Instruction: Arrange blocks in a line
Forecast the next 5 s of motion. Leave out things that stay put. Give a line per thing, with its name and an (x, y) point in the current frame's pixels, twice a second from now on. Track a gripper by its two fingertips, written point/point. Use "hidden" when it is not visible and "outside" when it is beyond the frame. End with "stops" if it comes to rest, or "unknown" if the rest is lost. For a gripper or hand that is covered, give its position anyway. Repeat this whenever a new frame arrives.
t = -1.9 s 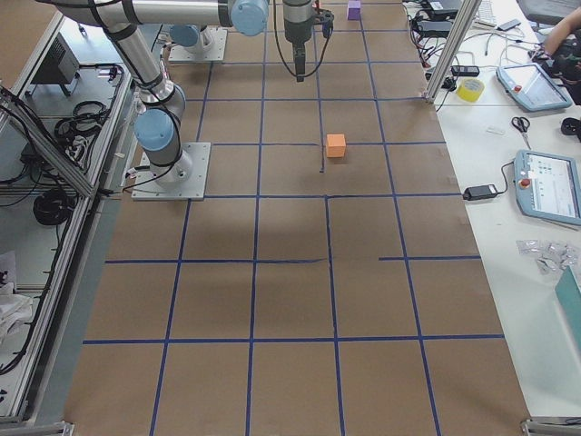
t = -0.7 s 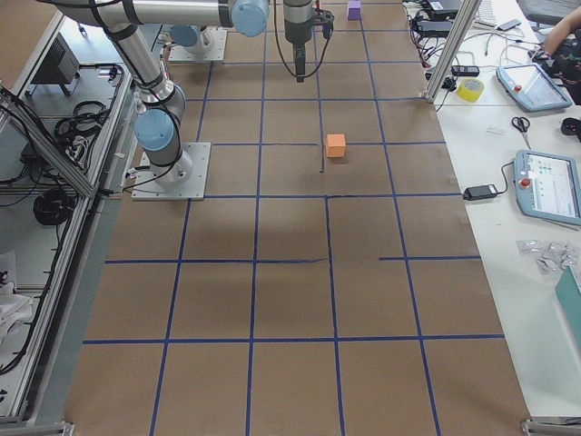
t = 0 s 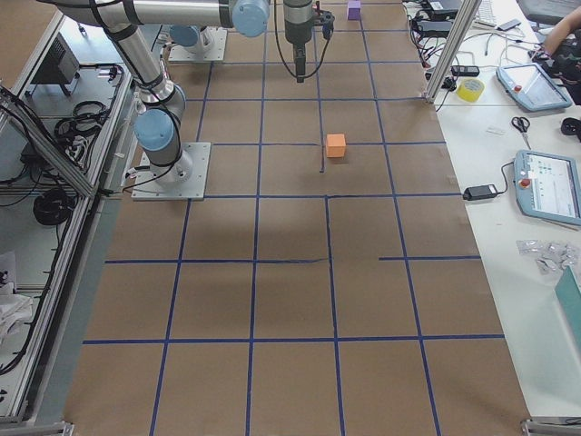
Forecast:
orange block: (336, 145) (336, 145) (336, 145) (336, 145) (336, 145) (336, 145) (336, 145) (336, 145) (336, 142) (338, 127) (339, 111)
robot's right gripper: (299, 64)/(300, 83) (301, 68)/(302, 86) (309, 76)/(310, 94) (327, 91)/(331, 109) (342, 116)/(350, 132) (343, 129)/(350, 146) (342, 133)/(347, 151) (340, 136)/(344, 153) (338, 138)/(342, 155) (340, 140)/(342, 151) (345, 115)/(346, 125)

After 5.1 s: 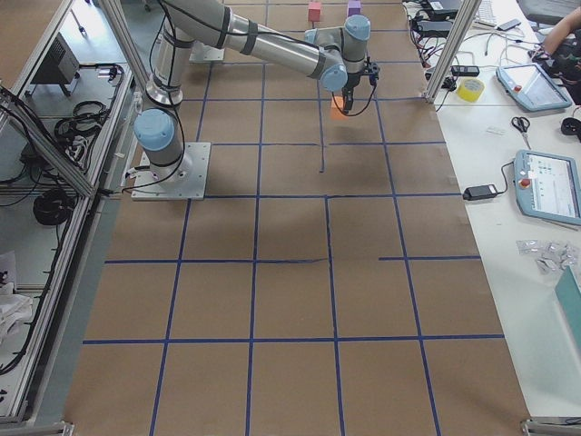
orange block: (340, 107) (336, 98) (332, 88) (330, 83) stops
robot's left gripper: outside outside outside outside outside outside outside/(328, 12) (337, 42)/(340, 55) (337, 61)/(338, 75) (337, 71)/(339, 85) (346, 73)/(347, 84)
robot's right gripper: (345, 105)/(345, 115) (342, 85)/(342, 93) (335, 80)/(336, 87) (333, 80)/(335, 88) (335, 74)/(338, 86) (334, 59)/(338, 73) (328, 60)/(332, 75) (314, 71)/(317, 86) (315, 71)/(317, 87) (312, 69)/(317, 85) (313, 63)/(316, 79)

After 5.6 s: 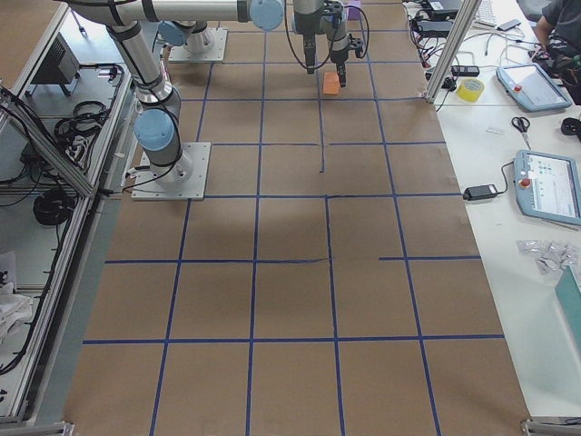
orange block: (332, 83) (332, 83) (332, 82) (332, 82) (335, 60) (341, 27) (344, 9) hidden hidden hidden hidden
robot's left gripper: (342, 78)/(344, 86) (342, 73)/(345, 87) (336, 78)/(339, 91) (336, 80)/(338, 90) (342, 64)/(345, 71) (345, 28)/(349, 35) (336, 3)/(341, 8) outside/(334, 3) (330, 1)/(334, 6) (330, 7)/(333, 11) (330, 10)/(333, 14)

